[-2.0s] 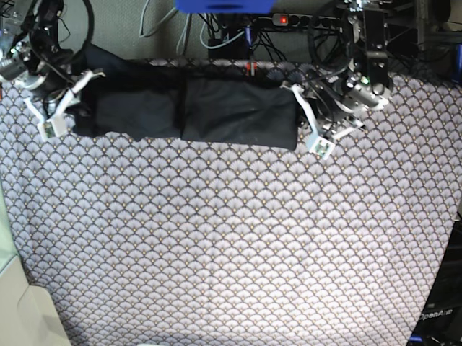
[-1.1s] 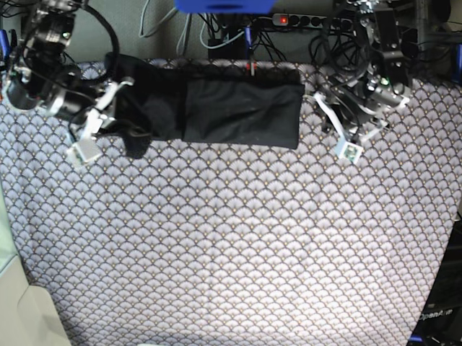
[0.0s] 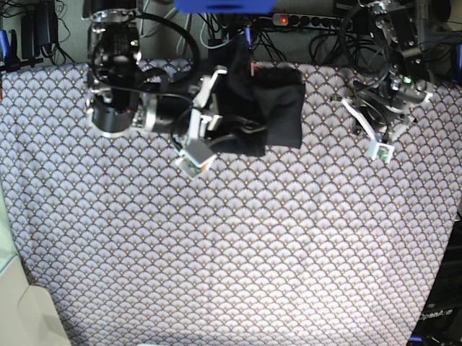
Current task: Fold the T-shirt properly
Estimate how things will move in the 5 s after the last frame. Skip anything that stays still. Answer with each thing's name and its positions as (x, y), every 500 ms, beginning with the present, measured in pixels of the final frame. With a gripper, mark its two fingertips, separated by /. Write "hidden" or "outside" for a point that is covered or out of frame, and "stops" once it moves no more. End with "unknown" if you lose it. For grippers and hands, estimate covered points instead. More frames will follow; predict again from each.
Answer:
black T-shirt: (240, 108) (240, 107) (239, 105) (238, 103) (238, 103) (238, 103) (231, 108) (213, 126) (205, 135) stops
robot's left gripper: (352, 132)/(352, 132) (352, 131)/(352, 131) (352, 129)/(352, 129) (352, 125)/(351, 125) (329, 129)/(328, 129) (320, 93)/(320, 93) (289, 94)/(289, 93) (263, 144)/(263, 143) (253, 208)/(253, 207) (288, 127)/(288, 127) (246, 132)/(246, 132)
robot's right gripper: (261, 124)/(259, 127) (267, 125)/(265, 128) (275, 127)/(267, 136) (293, 119)/(283, 135) (192, 130)/(191, 131) (168, 117)/(167, 118) (169, 116)/(169, 117) (170, 99)/(170, 100) (167, 76)/(167, 77) (118, 123)/(117, 124) (142, 104)/(141, 105)

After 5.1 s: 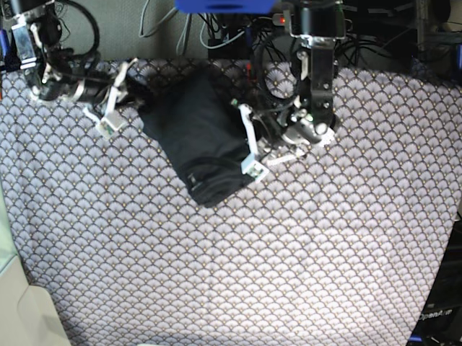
black T-shirt: (203, 136) (202, 138) (200, 140) (199, 142) (195, 142) stops
robot's left gripper: (243, 136)/(242, 136) (232, 150)/(232, 149) (231, 150)/(231, 150) (231, 158)/(230, 158) (216, 165)/(216, 165) (215, 159)/(215, 159) (216, 160)/(216, 160) (226, 163)/(226, 163) (226, 167)/(226, 167) (246, 181)/(246, 181) (229, 194)/(229, 194)
robot's right gripper: (152, 98)/(152, 99) (149, 83)/(148, 84) (120, 124)/(119, 124) (159, 105)/(158, 106) (148, 96)/(147, 97) (147, 113)/(146, 114) (194, 126)/(194, 127) (199, 121)/(198, 122) (198, 120)/(198, 121) (199, 119)/(198, 120) (196, 122)/(195, 123)

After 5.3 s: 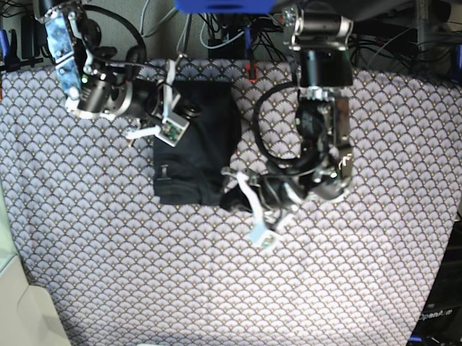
robot's left gripper: (221, 204)/(220, 204) (188, 194)/(188, 194) (186, 194)/(186, 194) (186, 200)/(186, 200) (198, 219)/(198, 219) (268, 199)/(268, 199) (359, 135)/(359, 135) (367, 98)/(367, 98) (373, 72)/(372, 72) (347, 24)/(346, 24) outside
robot's right gripper: (198, 110)/(197, 111) (196, 106)/(195, 107) (196, 105)/(195, 106) (195, 97)/(194, 98) (187, 84)/(186, 85) (144, 83)/(143, 84) (89, 84)/(88, 85) (57, 86)/(56, 87) (35, 79)/(34, 79) (46, 19)/(45, 19) outside

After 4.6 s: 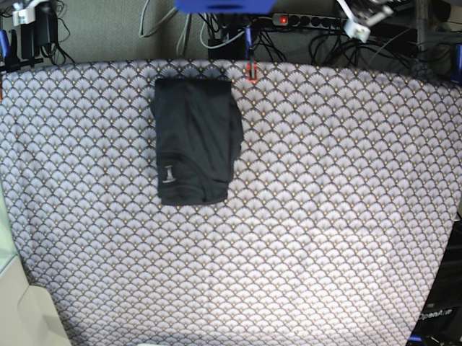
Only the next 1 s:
robot's left gripper: (335, 11)/(335, 11) outside (322, 3)/(322, 3)
robot's right gripper: (57, 11)/(56, 11) outside (123, 11)/(122, 11)

